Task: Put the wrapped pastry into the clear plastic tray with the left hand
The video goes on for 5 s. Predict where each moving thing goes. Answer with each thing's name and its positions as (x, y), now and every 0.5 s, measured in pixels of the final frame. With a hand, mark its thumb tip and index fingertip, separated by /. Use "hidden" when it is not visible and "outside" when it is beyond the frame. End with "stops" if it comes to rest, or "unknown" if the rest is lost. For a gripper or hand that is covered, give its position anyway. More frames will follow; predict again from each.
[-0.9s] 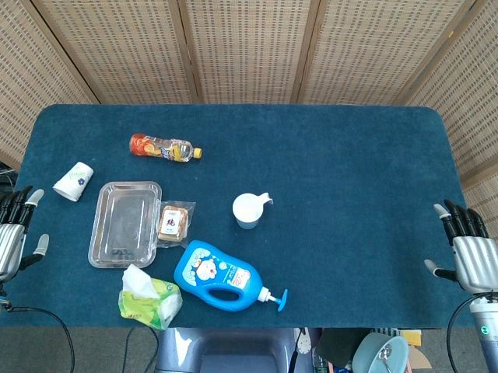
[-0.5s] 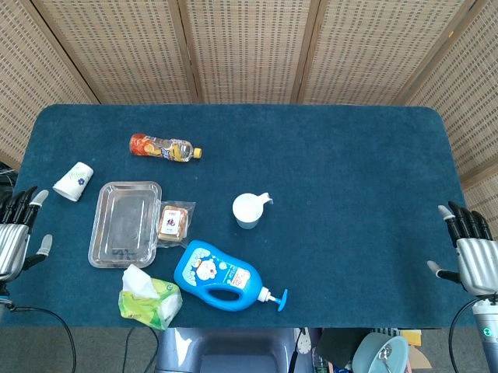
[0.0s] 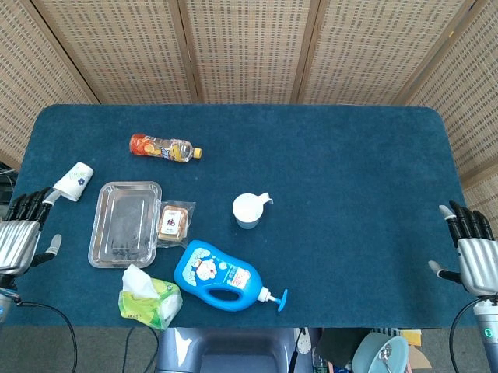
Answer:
wrapped pastry: (174, 224) (174, 224) (174, 224) (174, 224) (174, 224) (175, 224) (176, 224) (171, 223) (145, 229) (114, 225) (104, 226)
left robot hand: (58, 236)/(59, 192) (97, 232)/(103, 188) (129, 243)/(141, 192) (153, 244)/(165, 198) (167, 245)/(179, 200) (168, 240)/(180, 203) (170, 238)/(183, 206) (166, 236)/(179, 203) (137, 247)/(147, 207) (108, 242)/(116, 204) (93, 242)/(99, 195)
right robot hand: (430, 263)/(441, 207) (435, 259)/(448, 203) (439, 258)/(454, 203) (441, 261)/(456, 207) (444, 263)/(461, 210) (445, 265)/(462, 211) (446, 264)/(464, 211) (451, 263)/(471, 210) (446, 263)/(466, 210) (440, 263)/(458, 210) (436, 263)/(452, 210)

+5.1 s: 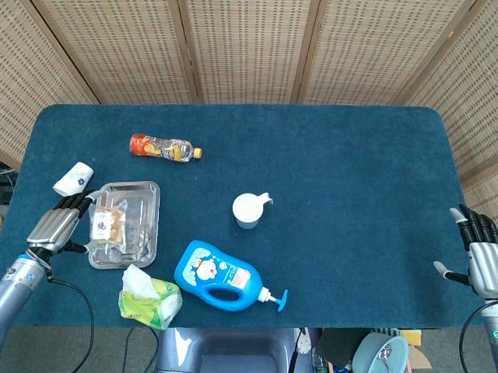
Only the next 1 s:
wrapped pastry: (108, 228) (119, 220) (118, 220)
left robot hand: (94, 244)/(100, 192) (98, 242)/(101, 189) (30, 221)/(19, 170)

